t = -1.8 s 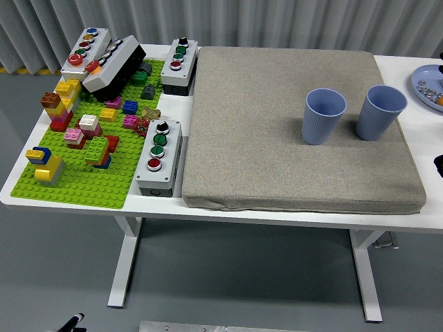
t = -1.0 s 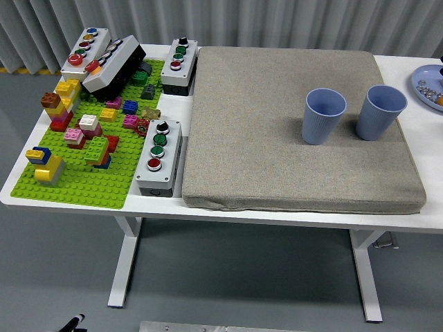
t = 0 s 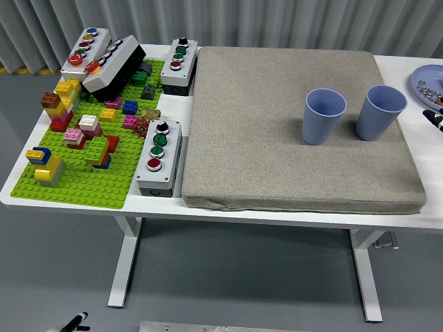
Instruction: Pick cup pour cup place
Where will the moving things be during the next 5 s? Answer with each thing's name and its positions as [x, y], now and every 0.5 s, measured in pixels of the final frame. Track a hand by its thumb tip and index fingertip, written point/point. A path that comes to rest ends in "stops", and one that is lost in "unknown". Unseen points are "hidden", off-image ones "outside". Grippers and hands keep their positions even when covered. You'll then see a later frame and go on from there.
right robot hand: [424, 112]/[439, 99] [405, 136]/[438, 108] [400, 131]/[433, 105] [395, 125]/[427, 102] [388, 125]/[419, 102] [384, 127]/[414, 105] [381, 128]/[409, 107] [378, 126]/[406, 107] [375, 124]/[405, 105] [375, 121]/[405, 103] [373, 120]/[404, 104]

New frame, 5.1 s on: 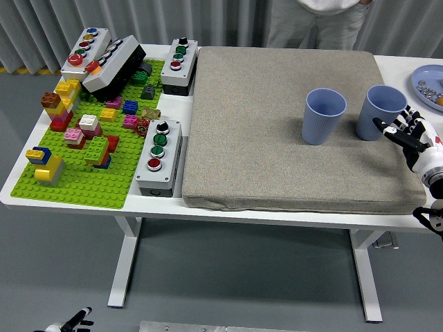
left robot hand: [91, 308]/[94, 323] [91, 308]/[94, 323] [91, 309]/[94, 324] [92, 307]/[96, 321] [93, 305]/[96, 320] [94, 305]/[97, 320] [94, 305]/[97, 320] [95, 305]/[98, 319] [96, 303]/[100, 317] stops
human hand on the left: outside outside outside outside outside outside outside outside [347, 30]/[343, 36] [350, 68]/[349, 79] [311, 52]/[305, 63]

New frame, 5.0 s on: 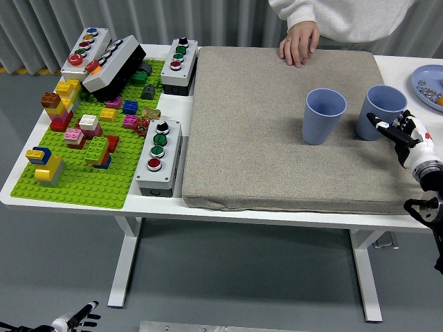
blue plastic cup: [380, 112] [380, 112] [380, 112] [380, 112] [380, 112] [379, 112] [380, 110] [380, 98] [377, 86] [375, 80] [377, 75]
right robot hand: [367, 115]/[397, 107] [365, 113]/[397, 105] [365, 113]/[397, 104] [365, 112]/[398, 104] [365, 113]/[397, 105] [364, 115]/[397, 105] [365, 114]/[398, 103] [363, 105]/[398, 89] [360, 97]/[396, 75] [359, 97]/[393, 67] [361, 95]/[391, 59]
human hand on the left: [311, 52]/[305, 63] [282, 10]/[276, 17] [271, 2]/[267, 8] outside outside outside outside outside outside outside outside

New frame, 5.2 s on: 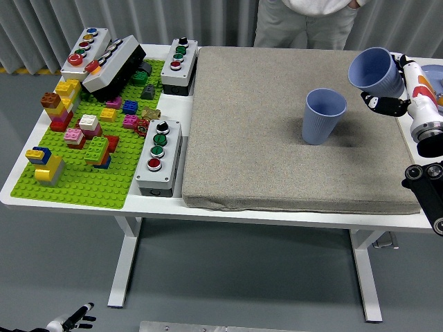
blue plastic cup: [377, 73] [370, 75] [365, 77] [366, 74] [364, 74] [364, 76] [363, 81] stops
right robot hand: [361, 94]/[389, 56] [355, 96]/[381, 57] [354, 99]/[372, 56] [355, 97]/[369, 53] [353, 96]/[367, 52] [353, 98]/[365, 54] [352, 103]/[362, 58] [352, 104]/[361, 59] stops

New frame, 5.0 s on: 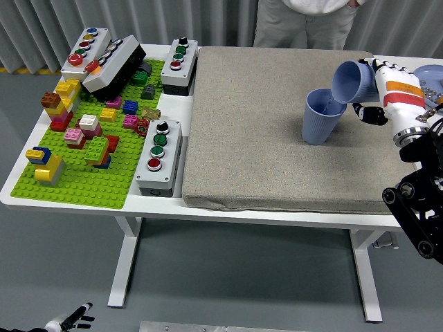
right robot hand: [353, 104]/[359, 61] [355, 102]/[359, 59] [356, 102]/[359, 58] [356, 105]/[358, 62] [356, 107]/[358, 65] [357, 108]/[357, 65] [357, 106]/[357, 63] [359, 102]/[356, 59] [359, 103]/[356, 60] [363, 101]/[357, 59] [363, 100]/[362, 57]

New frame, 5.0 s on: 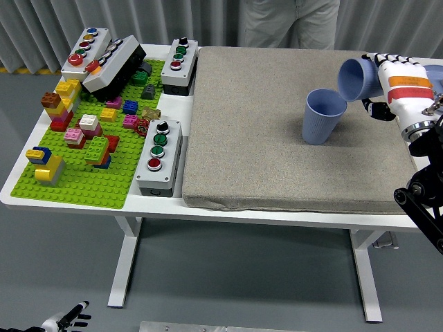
blue plastic cup: [368, 79] [385, 64] [402, 72] [397, 105] [383, 113] [374, 115] [374, 119] stops
right robot hand: [363, 100]/[362, 57] [371, 85]/[395, 44] [380, 85]/[423, 62] [378, 111]/[418, 100] [363, 119]/[403, 106] [355, 124]/[393, 109] [355, 127]/[393, 112] [356, 128]/[394, 113] stops

